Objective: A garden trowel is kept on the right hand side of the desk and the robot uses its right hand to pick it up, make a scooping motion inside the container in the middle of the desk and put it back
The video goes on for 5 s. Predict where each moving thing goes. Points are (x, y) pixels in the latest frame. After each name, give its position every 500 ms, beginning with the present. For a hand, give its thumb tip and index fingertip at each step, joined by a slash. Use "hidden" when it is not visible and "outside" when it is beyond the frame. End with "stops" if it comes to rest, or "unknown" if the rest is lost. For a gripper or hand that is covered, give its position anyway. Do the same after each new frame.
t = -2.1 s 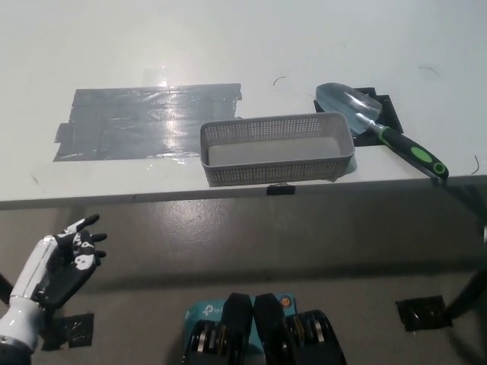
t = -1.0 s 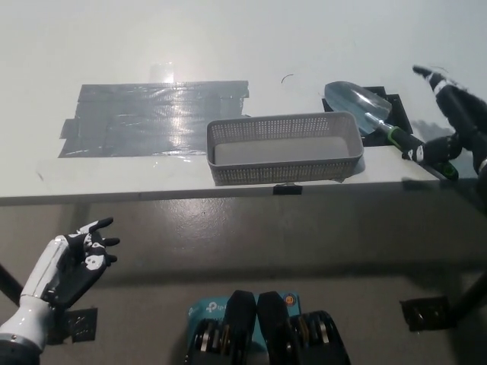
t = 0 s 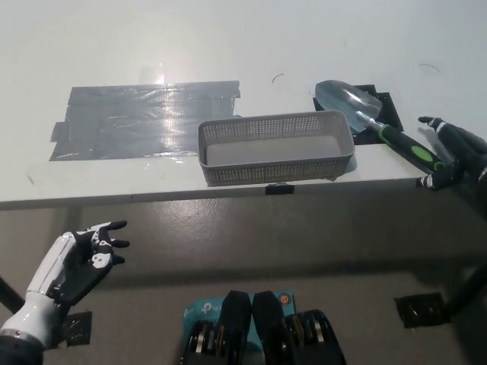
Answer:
garden trowel with green and black handle: (377, 126) (388, 129) (384, 127) (374, 125) (368, 124) (370, 125) (368, 125) (364, 126) (360, 126) (359, 124) (366, 121)
left robot hand: (103, 229)/(126, 224) (108, 230)/(128, 220) (114, 236)/(132, 223) (119, 238)/(140, 228) (120, 240)/(149, 240) (116, 248)/(146, 253) (116, 247)/(148, 256) (117, 247)/(149, 260) (119, 246)/(151, 261) (123, 246)/(154, 261) (130, 247)/(161, 259)
right robot hand: (417, 182)/(419, 119) (411, 152)/(393, 98) (417, 139)/(397, 111) (413, 152)/(397, 123) (402, 149)/(388, 120) (409, 144)/(399, 120) (403, 149)/(397, 120) (393, 158)/(394, 119) (384, 162)/(387, 122) (379, 156)/(381, 122) (386, 148)/(385, 116)

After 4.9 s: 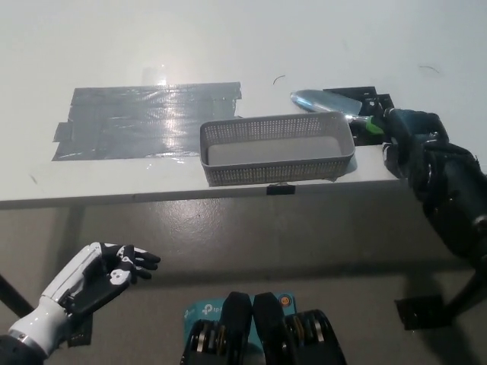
garden trowel with green and black handle: (365, 120) (370, 123) (374, 124) (394, 114) (417, 84) (426, 50) (428, 86) (441, 97) (414, 115) (416, 112) (405, 101)
left robot hand: (129, 246)/(161, 259) (133, 248)/(165, 258) (135, 252)/(167, 261) (135, 257)/(167, 267) (135, 260)/(167, 271) (136, 262)/(167, 273) (135, 262)/(167, 274) (135, 258)/(167, 270) (137, 254)/(168, 267) (137, 249)/(168, 262) (137, 245)/(169, 257)
right robot hand: (386, 147)/(384, 116) (389, 152)/(386, 119) (396, 148)/(398, 119) (418, 139)/(415, 116) (441, 109)/(437, 87) (455, 78)/(449, 54) (466, 113)/(455, 87) (481, 120)/(470, 94) (459, 127)/(442, 106) (461, 120)/(442, 100) (449, 104)/(429, 86)

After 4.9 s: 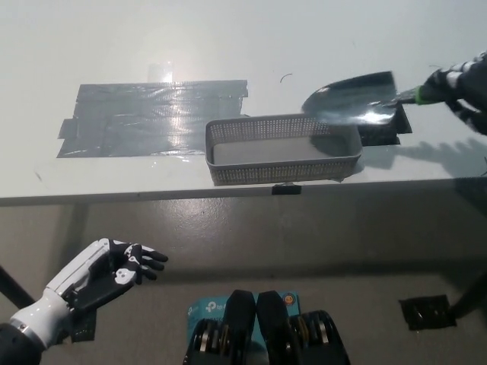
garden trowel with green and black handle: (403, 98) (410, 111) (412, 105) (392, 119) (380, 127) (361, 130) (328, 134) (304, 137) (311, 122) (333, 87) (414, 61)
left robot hand: (137, 246)/(168, 259) (139, 242)/(171, 250) (141, 238)/(174, 242) (144, 231)/(177, 233) (147, 229)/(180, 231) (155, 226)/(188, 230) (163, 228)/(197, 230) (168, 231)/(201, 236) (168, 235)/(201, 241) (167, 240)/(199, 246) (163, 249)/(196, 255)
right robot hand: (448, 102)/(428, 84) (453, 111)/(433, 93) (454, 106)/(434, 87) (434, 116)/(412, 99) (425, 125)/(405, 106) (402, 129)/(383, 107) (368, 136)/(348, 114) (344, 139)/(327, 115) (364, 135)/(345, 103) (377, 111)/(371, 84) (442, 96)/(450, 65)

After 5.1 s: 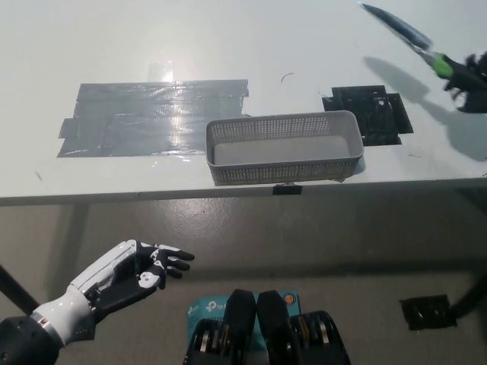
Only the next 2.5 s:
garden trowel with green and black handle: (431, 56) (443, 95) (407, 118) (409, 130) stops
left robot hand: (162, 251)/(195, 257) (161, 252)/(193, 260) (161, 252)/(193, 260) (161, 252)/(193, 259) (160, 254)/(192, 260) (157, 265)/(189, 271)
right robot hand: (455, 94)/(466, 62) (465, 128)/(477, 99) (431, 147)/(423, 94) (459, 170)/(454, 100) (471, 107)/(465, 35) (450, 153)/(441, 90)

